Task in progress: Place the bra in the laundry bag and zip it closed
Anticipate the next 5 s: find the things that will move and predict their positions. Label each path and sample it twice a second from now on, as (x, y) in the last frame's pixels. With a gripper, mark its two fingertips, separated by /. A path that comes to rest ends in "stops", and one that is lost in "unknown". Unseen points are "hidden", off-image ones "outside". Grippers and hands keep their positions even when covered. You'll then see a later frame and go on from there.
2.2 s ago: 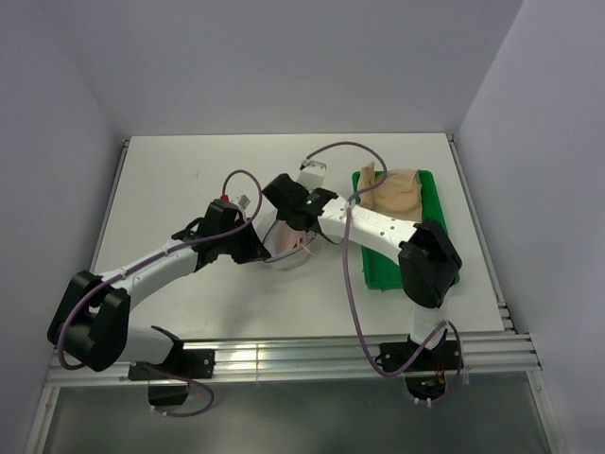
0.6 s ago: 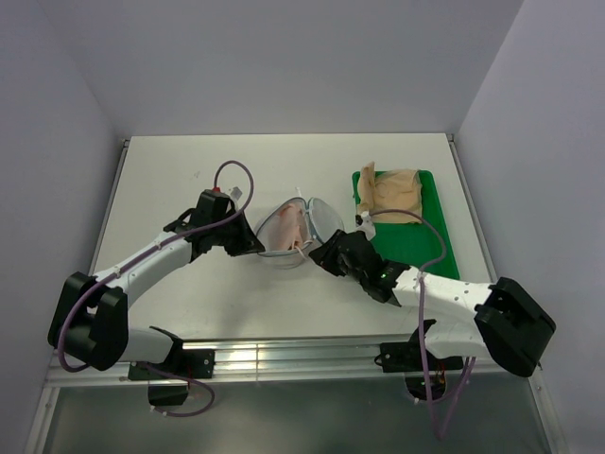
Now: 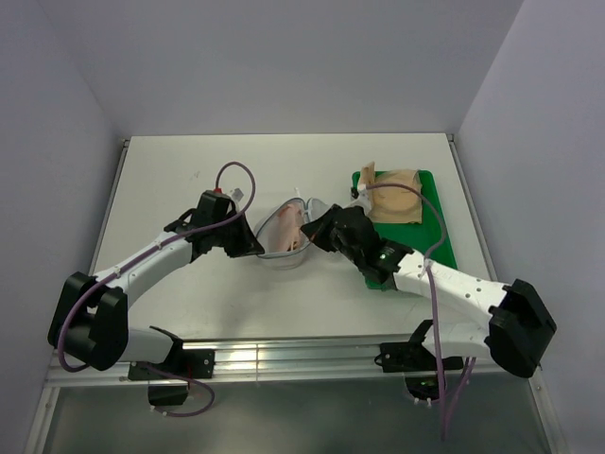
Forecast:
white mesh laundry bag: (294, 232) (298, 232) (292, 232) (267, 235) (268, 228) stops
pink bra: (291, 229) (290, 225) (287, 230) (263, 233) (259, 222) stops
robot's left gripper: (263, 251)/(263, 251) (267, 246)/(267, 246) (261, 244)/(261, 244) (231, 244)/(231, 244) (209, 215)/(223, 207) (228, 213)/(248, 210) (263, 260)/(284, 263) (273, 256)/(289, 273) (297, 245)/(305, 266) (299, 252)/(303, 273) (289, 248)/(293, 267)
robot's right gripper: (303, 227)/(303, 227) (278, 247)/(278, 247) (276, 239)/(285, 242) (287, 223)/(302, 229) (312, 215)/(326, 221) (316, 214)/(330, 220) (327, 198)/(341, 205) (355, 191)/(367, 200) (381, 193)/(392, 204) (383, 202)/(393, 213) (382, 205)/(393, 216)

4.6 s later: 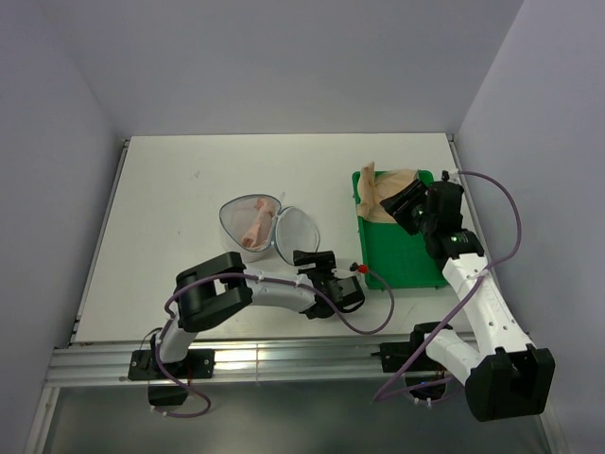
white mesh laundry bag: (268, 230) (268, 229) (267, 225) (276, 232) (271, 268) (279, 281) (275, 284) (270, 287) stops
pink bra: (258, 223) (258, 223) (252, 223) (264, 233) (268, 263) (272, 294) (268, 302) stops
robot's left gripper: (296, 252)/(301, 273) (289, 247)/(293, 264) (298, 245)/(298, 245) (317, 226)/(317, 226) (310, 248)/(310, 248) (291, 267)/(291, 267) (268, 275)/(268, 275) (259, 274)/(259, 274) stops
robot's right gripper: (383, 202)/(393, 213) (382, 205)/(392, 216) (382, 206)/(393, 216) (384, 204)/(395, 215) (377, 207)/(388, 217) (332, 234)/(345, 240) (317, 263)/(330, 270) (300, 286)/(311, 298) (289, 279)/(296, 293) (288, 280)/(292, 288) (291, 282)/(291, 282)

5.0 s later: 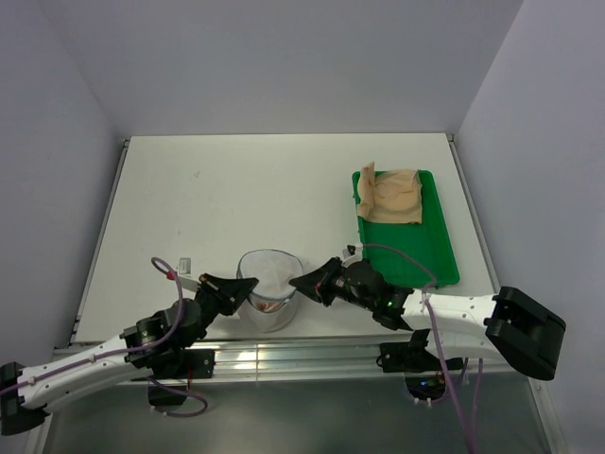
white mesh laundry bag: (269, 288) (281, 268) (287, 255) (287, 255) (287, 255) (287, 255) (287, 255) (287, 255) (284, 248) (281, 233) (281, 225)
robot's left gripper: (256, 278)/(256, 278) (228, 253)/(242, 243) (265, 263)/(273, 262) (283, 267)/(293, 266) (280, 268)/(289, 268) (274, 269)/(284, 268) (274, 268)/(283, 267) (276, 266)/(277, 266) (261, 260)/(262, 259) (224, 250)/(224, 250) (249, 247)/(255, 246)
robot's right gripper: (291, 282)/(291, 282) (291, 256)/(291, 256) (288, 239)/(288, 239) (286, 241)/(286, 241) (285, 242)/(285, 242) (285, 243)/(285, 243) (284, 243)/(284, 243) (284, 243)/(284, 243) (283, 237)/(283, 237) (289, 214)/(289, 214) (278, 210)/(281, 211)

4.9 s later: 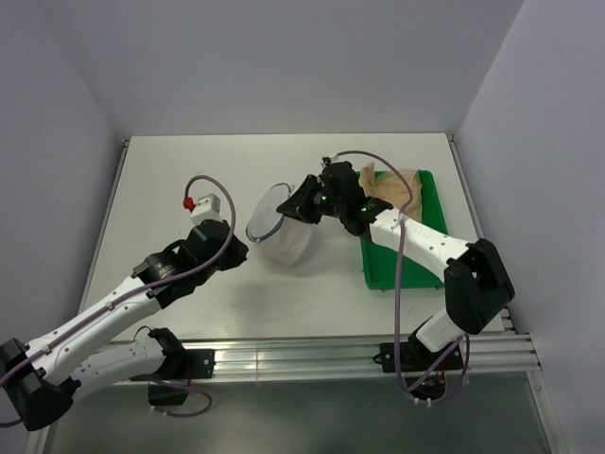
white mesh laundry bag: (281, 225) (282, 225) (282, 226) (283, 226) (282, 226) (282, 226) (282, 227) (272, 236) (280, 239) (284, 242) (283, 246)
robot's left gripper: (246, 247)/(247, 247) (256, 253)/(265, 250) (256, 246)/(264, 244) (262, 244)/(268, 243) (263, 251)/(268, 250) (265, 249)/(267, 249) (264, 249)/(264, 249) (258, 248)/(258, 248) (273, 250)/(273, 250) (279, 254)/(279, 254) (282, 258)/(282, 258)
robot's right gripper: (278, 209)/(280, 211) (281, 210)/(283, 211) (282, 211)/(284, 212) (283, 212)/(284, 213) (283, 212)/(284, 213) (283, 212)/(284, 214) (283, 213)/(284, 215) (279, 203)/(293, 212) (280, 245)/(294, 254) (279, 245)/(289, 258) (279, 244)/(285, 253)

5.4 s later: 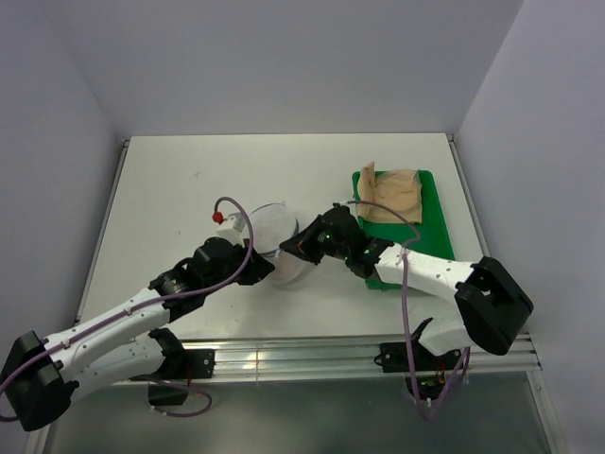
white mesh laundry bag: (279, 243) (293, 233) (292, 235) (292, 236) (291, 236) (292, 236) (282, 235) (250, 228) (247, 238) (250, 240) (255, 238)
robot's left gripper: (273, 265)/(273, 265) (263, 261)/(263, 261) (283, 255)/(289, 255) (285, 251)/(292, 250) (287, 244)/(291, 244) (288, 242)/(288, 242) (254, 237)/(254, 237) (228, 239)/(228, 239) (266, 252)/(266, 252) (272, 251)/(272, 251) (257, 252)/(257, 252)
robot's right gripper: (282, 245)/(282, 245) (290, 224)/(290, 224) (287, 228)/(287, 228) (286, 229)/(286, 229) (286, 230)/(286, 230) (285, 231)/(285, 231) (284, 224)/(284, 224) (270, 204)/(278, 209) (269, 232)/(281, 241) (262, 240)/(271, 245) (271, 234)/(271, 234)

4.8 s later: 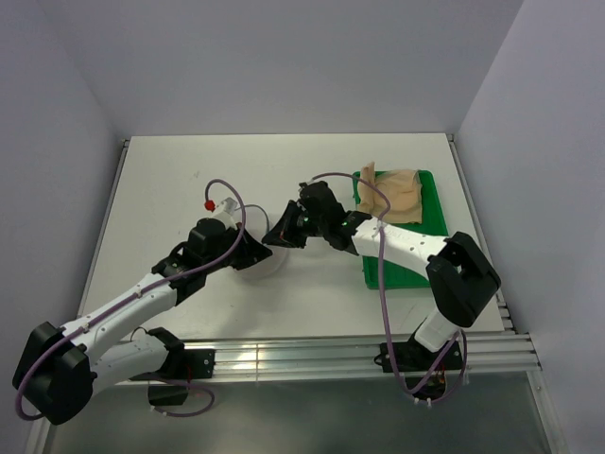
white mesh laundry bag: (252, 240) (259, 234) (266, 234) (270, 235) (272, 234) (272, 232) (272, 232) (275, 227) (280, 226) stops
robot's left gripper: (270, 251)/(270, 251) (233, 250)/(233, 250) (248, 253)/(248, 253) (282, 256)/(282, 256) (294, 255)/(294, 255) (279, 256)/(279, 256) (262, 251)/(262, 251) (234, 251)/(255, 241) (231, 233)/(254, 223) (229, 219)/(254, 213) (226, 215)/(251, 210)
robot's right gripper: (265, 240)/(265, 240) (284, 219)/(284, 219) (278, 205)/(289, 211) (291, 238)/(300, 246) (285, 240)/(293, 246) (285, 242)/(285, 242) (282, 234)/(282, 234) (286, 226)/(290, 228) (282, 217)/(304, 230) (357, 191)/(382, 200) (384, 195)/(412, 205)

